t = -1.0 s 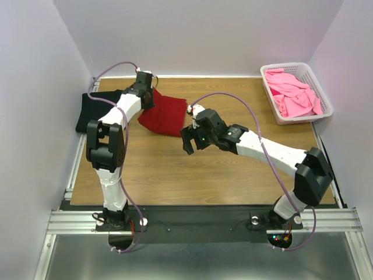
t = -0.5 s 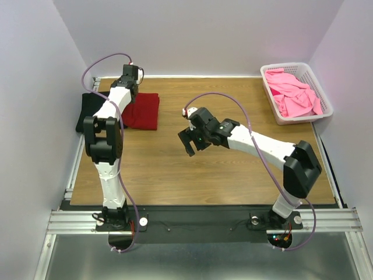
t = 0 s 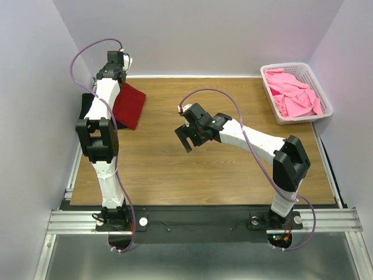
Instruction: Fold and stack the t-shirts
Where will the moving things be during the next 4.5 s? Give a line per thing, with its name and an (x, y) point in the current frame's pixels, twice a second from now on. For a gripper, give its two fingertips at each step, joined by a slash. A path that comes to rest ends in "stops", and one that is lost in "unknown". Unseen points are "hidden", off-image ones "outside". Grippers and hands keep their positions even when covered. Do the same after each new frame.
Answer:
folded red t-shirt: (125, 105) (120, 105) (118, 106) (115, 107) (113, 107) (108, 108) stops
robot's left gripper: (108, 87)/(110, 88) (102, 90)/(104, 91) (94, 88)/(95, 89) (91, 89)/(93, 90) (92, 102)/(94, 103) (85, 103)/(93, 105) (78, 92)/(95, 91) (86, 119)/(109, 108) (47, 162)/(68, 147) (48, 166)/(66, 150)
robot's right gripper: (187, 146)/(203, 135) (186, 145)/(202, 135) (186, 145)/(202, 135) (186, 146)/(202, 135) (187, 147)/(203, 136) (188, 147)/(204, 136) (205, 140)/(224, 132) (266, 117)/(289, 124) (309, 121)/(334, 131) (311, 122)/(339, 131)

